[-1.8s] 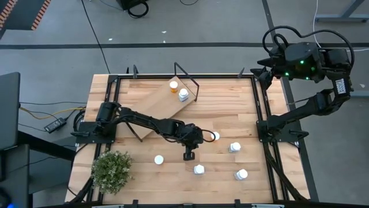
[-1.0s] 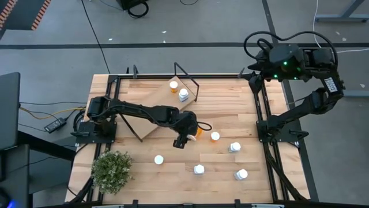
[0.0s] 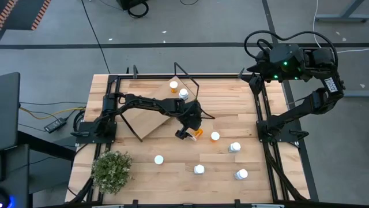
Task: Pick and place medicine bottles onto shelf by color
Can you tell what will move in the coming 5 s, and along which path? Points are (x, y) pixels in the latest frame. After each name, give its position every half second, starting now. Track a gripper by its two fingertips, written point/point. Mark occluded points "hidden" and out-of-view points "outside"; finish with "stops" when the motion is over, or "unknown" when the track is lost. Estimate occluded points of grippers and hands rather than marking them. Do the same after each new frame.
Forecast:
orange bottle with white cap: (197, 135) (198, 135) (204, 135) (205, 134) (205, 132) (205, 132) (205, 132) (205, 132) (205, 132) (205, 131) (203, 128)
robot's left gripper: (200, 125)/(192, 137) (201, 128)/(192, 139) (203, 128)/(195, 139) (203, 123)/(199, 136) (195, 122)/(200, 133) (202, 122)/(205, 135) (201, 124)/(203, 137) (202, 126)/(204, 138) (200, 126)/(202, 136) (200, 128)/(202, 135) (198, 126)/(200, 133)
robot's right gripper: (241, 78)/(247, 70) (240, 78)/(246, 71) (239, 79)/(245, 72) (239, 79)/(245, 72) (238, 82)/(243, 72) stops

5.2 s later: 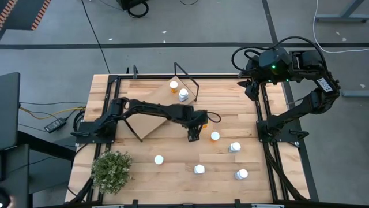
orange bottle with white cap: (201, 125) hidden hidden (168, 105) (166, 100) (162, 95) (155, 95) (152, 100) (155, 99) stops
robot's left gripper: (195, 121)/(196, 130) (174, 113)/(177, 122) (165, 109)/(168, 117) (163, 104)/(168, 110) (160, 100)/(168, 103) (160, 98)/(167, 100) (149, 95)/(156, 98) (147, 102)/(155, 104) (151, 100)/(159, 103) (152, 98)/(161, 102) (156, 85)/(165, 90)

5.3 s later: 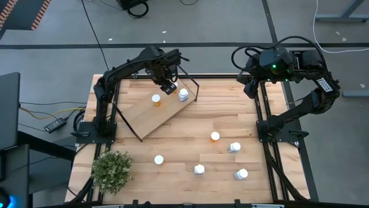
orange bottle with white cap: (156, 100) (156, 100) (156, 100) (156, 100) (156, 100) hidden hidden hidden hidden (161, 94) (161, 94)
robot's left gripper: (160, 85)/(165, 90) (161, 86)/(161, 86) (158, 81)/(158, 81) (156, 80)/(156, 80) (148, 96)/(148, 96) (153, 109)/(153, 109) (156, 108)/(156, 108) (158, 102)/(158, 102) (159, 99)/(159, 99) (155, 99)/(155, 99) (157, 81)/(160, 83)
robot's right gripper: (237, 80)/(242, 71) (238, 80)/(242, 71) (238, 81)/(243, 71) (238, 80)/(243, 71) (239, 80)/(244, 71) (239, 81)/(244, 71) (238, 80)/(244, 72) (238, 80)/(244, 72) (238, 80)/(244, 72) (234, 86)/(239, 77) (217, 103)/(218, 92)

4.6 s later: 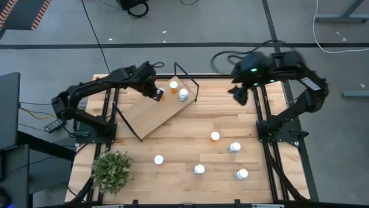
orange bottle with white cap: (214, 137) (214, 137) (214, 137) (214, 137) (214, 137) (214, 137) (214, 137) (214, 137) (214, 136) (203, 128) (189, 118)
robot's left gripper: (158, 95)/(158, 95) (157, 76)/(162, 78) (157, 66)/(164, 71) (160, 70)/(167, 74) (163, 73)/(169, 77) (164, 72)/(170, 76) (164, 72)/(170, 76) (165, 70)/(171, 75) (165, 70)/(171, 75) (166, 69)/(172, 74) (166, 66)/(172, 71)
robot's right gripper: (228, 92)/(232, 83) (216, 105)/(216, 94) (218, 131)/(217, 119) (217, 143)/(215, 131) (215, 142)/(215, 130) (211, 140)/(212, 129) (214, 142)/(215, 131) (213, 141)/(215, 131) (214, 140)/(215, 132) (204, 134)/(206, 126) (192, 115)/(195, 107)

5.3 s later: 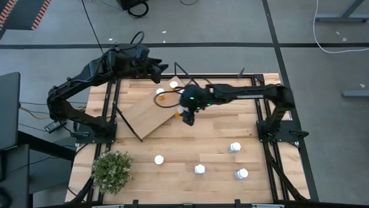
orange bottle with white cap: (180, 112) (171, 107) (170, 105) (170, 105) (170, 105) (170, 105) (170, 105) (170, 105) (170, 105) hidden (170, 105)
robot's left gripper: (162, 61)/(168, 66) (157, 59)/(163, 63) (157, 59)/(163, 64) (157, 60)/(163, 65) (157, 60)/(163, 64) (157, 60)/(163, 64) (156, 61)/(162, 65) (154, 83)/(160, 88) (166, 105)/(169, 112) (164, 131)/(165, 141) (159, 148)/(159, 162)
robot's right gripper: (180, 115)/(182, 107) (170, 111)/(172, 104) (170, 108)/(172, 101) (169, 108)/(171, 100) (169, 108)/(171, 100) (168, 108)/(171, 99) (167, 105)/(171, 96) (193, 100)/(197, 90) (217, 94)/(223, 85) (225, 94)/(231, 84) (226, 91)/(233, 81)

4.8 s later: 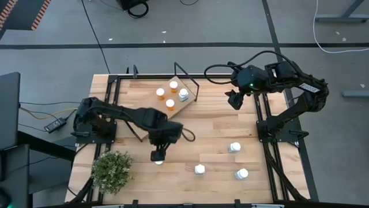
robot's left gripper: (161, 144)/(161, 156) (158, 151)/(158, 165) (159, 154)/(159, 167) (162, 153)/(161, 167) (162, 153)/(161, 167) (159, 153)/(157, 167) (160, 154)/(158, 167) (161, 155)/(159, 166) (162, 153)/(161, 162) (167, 141)/(168, 150) (159, 117)/(160, 125)

